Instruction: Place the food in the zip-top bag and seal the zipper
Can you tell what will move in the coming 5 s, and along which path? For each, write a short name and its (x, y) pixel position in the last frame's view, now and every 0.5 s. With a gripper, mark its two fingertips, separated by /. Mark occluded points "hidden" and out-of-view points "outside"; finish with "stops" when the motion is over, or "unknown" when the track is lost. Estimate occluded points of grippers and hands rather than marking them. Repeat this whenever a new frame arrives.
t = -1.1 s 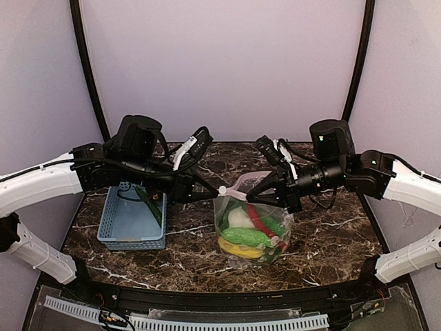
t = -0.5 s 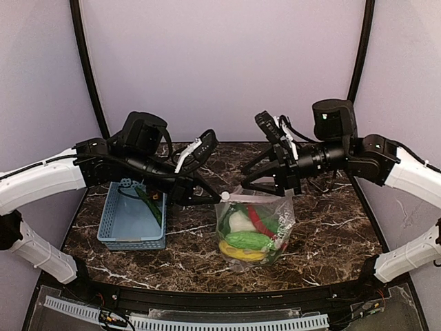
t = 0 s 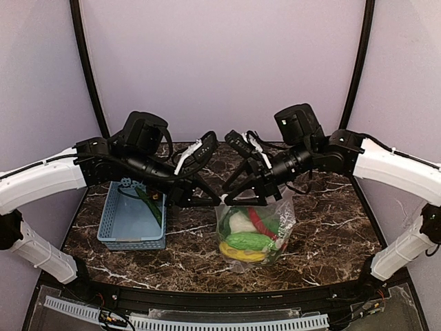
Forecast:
clear zip-top bag of vegetables: (255, 228) (254, 228) (253, 228) (253, 228) (254, 224) (255, 221) (254, 219) (249, 218) (244, 217) (239, 215) (234, 213)
left gripper: (220, 201)/(220, 203) (220, 202)/(219, 205) (219, 202)/(219, 204) (218, 200)/(217, 203) (217, 194)/(216, 197) (217, 190)/(216, 192) (213, 186)/(212, 189) (206, 181)/(205, 184) (200, 177)/(199, 180) (194, 174)/(193, 177) (187, 169)/(187, 172)
right gripper: (223, 188)/(225, 201) (220, 192)/(221, 202) (220, 193)/(221, 202) (219, 196)/(221, 200) (219, 192)/(220, 194) (221, 188)/(222, 190) (226, 185)/(227, 188) (232, 183)/(233, 186) (239, 183)/(239, 185) (245, 183)/(245, 185) (248, 182)/(249, 185)

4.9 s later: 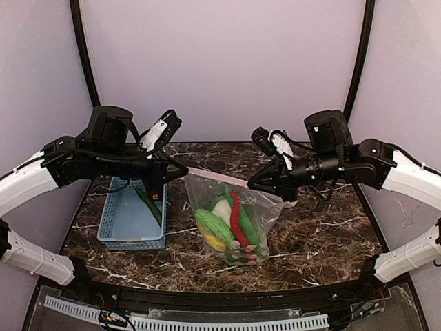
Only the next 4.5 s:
clear zip-top bag of vegetables: (234, 214) (229, 211) (223, 209) (220, 208) (223, 209) (228, 211) (236, 211) (242, 212) stops
left gripper: (188, 170)/(187, 172) (182, 167)/(181, 170) (177, 165)/(176, 167) (173, 163)/(173, 166) (175, 165)/(174, 167) (170, 168)/(169, 171) (160, 172)/(158, 176) (147, 175)/(145, 181) (125, 175)/(122, 182) (106, 177)/(105, 185)
right gripper: (247, 183)/(248, 185) (254, 181)/(255, 183) (262, 180)/(262, 183) (266, 180)/(267, 183) (270, 182)/(271, 186) (276, 181)/(277, 185) (283, 178)/(285, 182) (295, 174)/(298, 179) (331, 166)/(335, 175) (335, 179)/(338, 193)

